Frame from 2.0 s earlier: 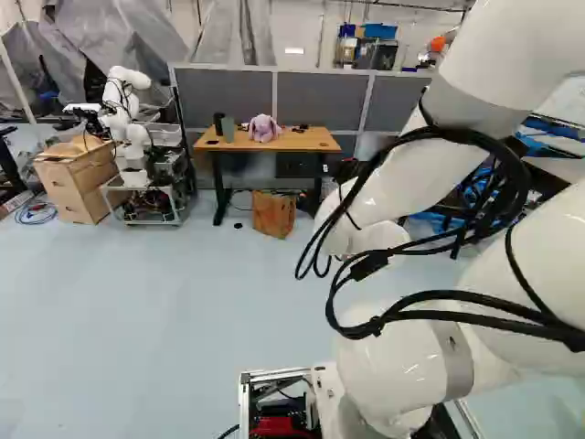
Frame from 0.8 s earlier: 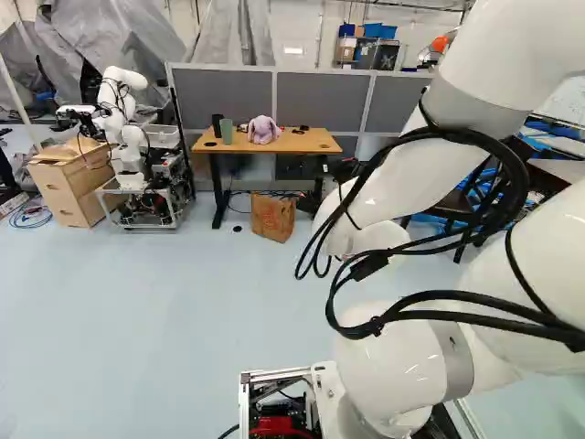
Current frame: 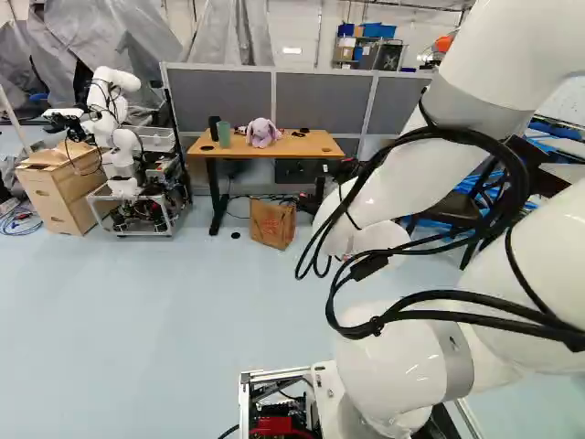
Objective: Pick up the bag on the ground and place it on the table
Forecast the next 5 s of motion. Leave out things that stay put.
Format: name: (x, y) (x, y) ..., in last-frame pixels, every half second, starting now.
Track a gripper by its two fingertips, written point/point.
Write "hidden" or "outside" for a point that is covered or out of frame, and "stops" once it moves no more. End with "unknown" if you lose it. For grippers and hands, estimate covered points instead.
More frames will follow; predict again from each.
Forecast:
brown paper bag: (272, 223) (272, 229) (272, 234) (273, 241) (275, 250) (276, 260) (278, 271) (283, 279) (285, 286) (286, 292) (287, 295)

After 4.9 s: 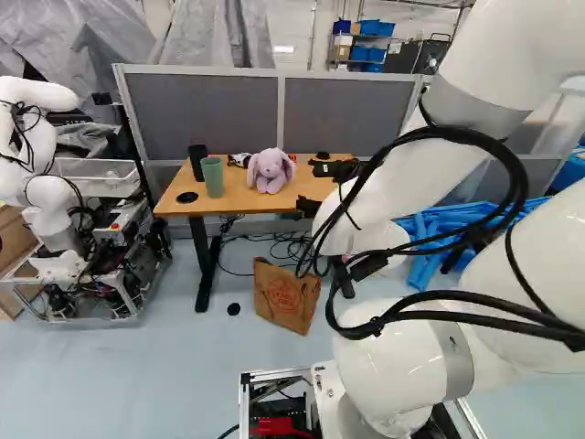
robot's right gripper: (302, 202)/(341, 201) (302, 201)/(341, 200) (294, 194)/(331, 193) (284, 193)/(320, 192) (286, 216)/(321, 216) (286, 226)/(320, 225) (285, 233)/(319, 232) (285, 240)/(318, 238) (284, 244)/(316, 243) (283, 250)/(315, 249) (283, 259)/(313, 252)

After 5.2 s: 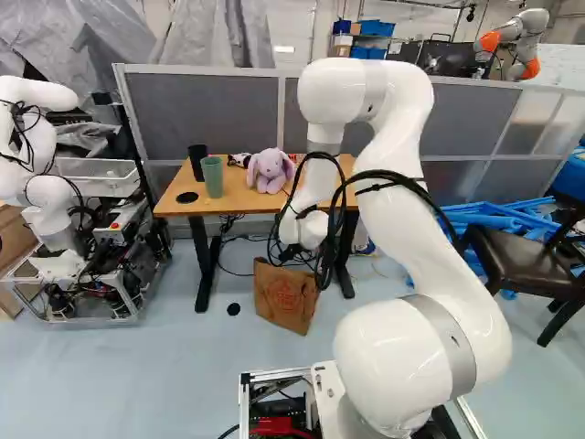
robot's right gripper: (284, 263)/(312, 252) (285, 273)/(309, 255) (287, 281)/(305, 257) (289, 288)/(301, 261) (287, 291)/(299, 264) (282, 288)/(293, 263) (278, 287)/(288, 262) (277, 292)/(288, 267) (278, 294)/(287, 273) (281, 285)/(283, 282) (282, 281)/(283, 280)

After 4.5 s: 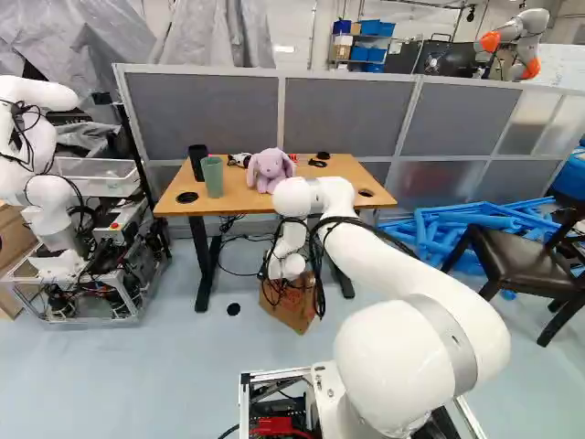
brown paper bag: (289, 296) (291, 295) (292, 294) (294, 293) (294, 288) (295, 284) (295, 280) (296, 276) (296, 273) (296, 268) (297, 265)
robot's right gripper: (281, 285)/(283, 282) (282, 281)/(283, 280) (283, 285)/(283, 284) (283, 284)/(284, 283) (284, 279)/(284, 278) (284, 273)/(284, 272) (284, 268)/(285, 267) (285, 264)/(285, 263) (286, 262)/(286, 261) (287, 256)/(287, 255) (287, 253)/(288, 252)

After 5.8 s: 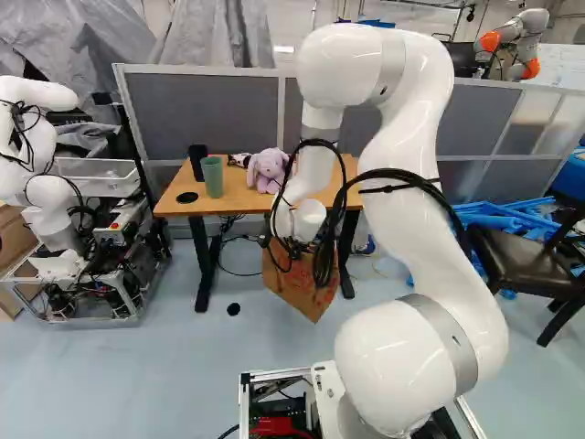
brown paper bag: (301, 273) (303, 273) (305, 273) (307, 273) (311, 271) (314, 270) (317, 265) (319, 256) (319, 241) (319, 226) (318, 215)
robot's right gripper: (289, 261)/(289, 260) (290, 255)/(290, 255) (292, 257)/(292, 256) (294, 258)/(294, 257) (297, 258)/(297, 257) (300, 258)/(300, 257) (303, 255)/(304, 254) (304, 244)/(305, 243) (304, 229)/(305, 228) (304, 214)/(305, 213) (305, 204)/(306, 203)

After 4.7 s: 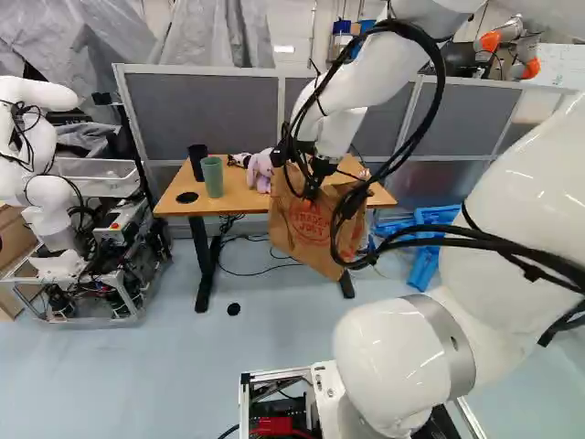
brown paper bag: (318, 220) (317, 212) (318, 201) (320, 192) (322, 182) (321, 166) (320, 160) (324, 157) (331, 154) stops
robot's right gripper: (304, 209)/(305, 208) (305, 199)/(306, 199) (306, 189)/(307, 189) (308, 179)/(308, 178) (308, 168)/(309, 167) (307, 153)/(308, 152) (306, 149)/(307, 148) (311, 146)/(312, 145) (319, 144)/(320, 143) stops

